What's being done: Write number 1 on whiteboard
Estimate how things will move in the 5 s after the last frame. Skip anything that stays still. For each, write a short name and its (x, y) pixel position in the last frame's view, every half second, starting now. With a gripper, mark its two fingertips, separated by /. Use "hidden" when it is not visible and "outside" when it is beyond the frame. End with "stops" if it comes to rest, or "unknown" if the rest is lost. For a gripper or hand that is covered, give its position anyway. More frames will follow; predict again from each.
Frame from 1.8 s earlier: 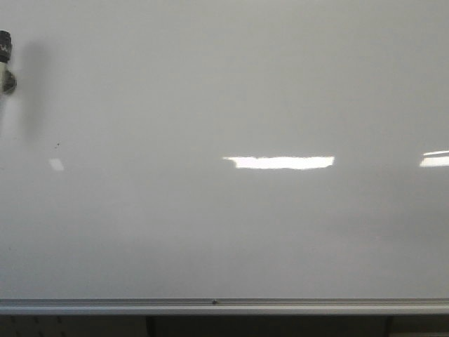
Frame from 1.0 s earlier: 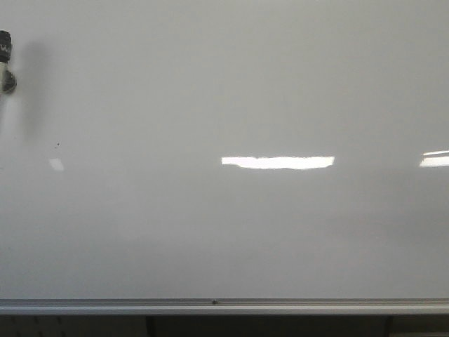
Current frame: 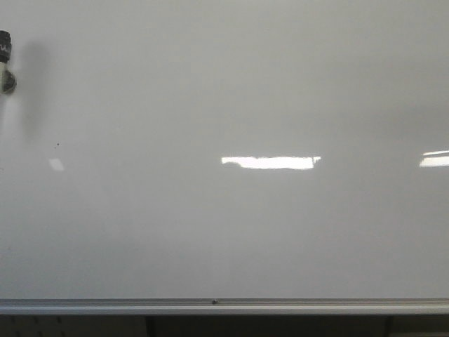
black-capped whiteboard marker: (2, 79) (2, 79) (2, 79) (2, 79) (2, 79) (2, 79) (2, 79) (3, 77) (4, 71) (41, 80) (104, 99)
left gripper: outside outside outside outside outside (9, 105)/(13, 65) (23, 112)/(28, 76) (16, 113)/(30, 78) (11, 112)/(30, 77) outside (63, 158)/(78, 143)

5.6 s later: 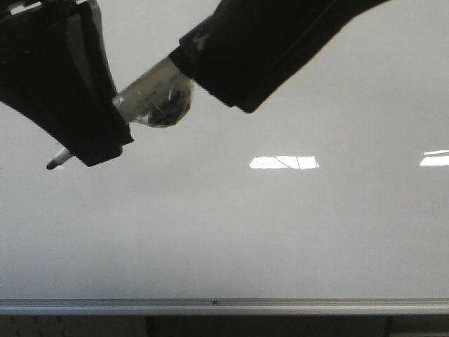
black-capped whiteboard marker: (145, 94) (145, 94) (142, 97) (291, 79) hidden hidden hidden (446, 24) (445, 55) (446, 99) (415, 63)
left gripper: (104, 157)/(122, 140) (104, 157)/(123, 140) (102, 163)/(120, 145) (33, 69)/(47, 54) outside outside outside outside outside outside (72, 8)/(91, 4)
right gripper: (232, 98)/(210, 88) (203, 93)/(187, 85) (199, 93)/(184, 84) (344, 68)/(328, 61) outside outside outside outside outside outside (441, 11)/(447, 27)

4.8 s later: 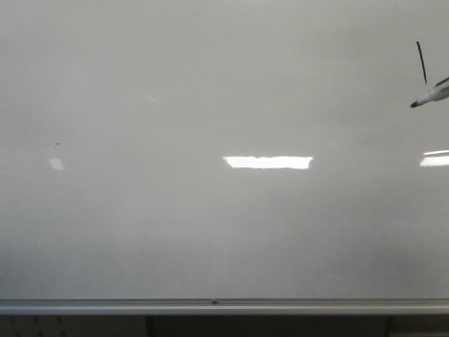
black-capped whiteboard marker: (445, 89) (381, 39) (354, 36) (354, 35) (125, 19) (1, 40) (5, 77) (8, 86) stops
left gripper: outside (123, 20)/(140, 12) (327, 69)/(326, 53) (330, 80)/(312, 76) outside (1, 88)/(21, 46) (11, 101)/(32, 59) outside outside outside outside
right gripper: outside (438, 11)/(443, 26) (429, 8)/(428, 23) (430, 8)/(428, 24) outside outside outside outside outside outside outside

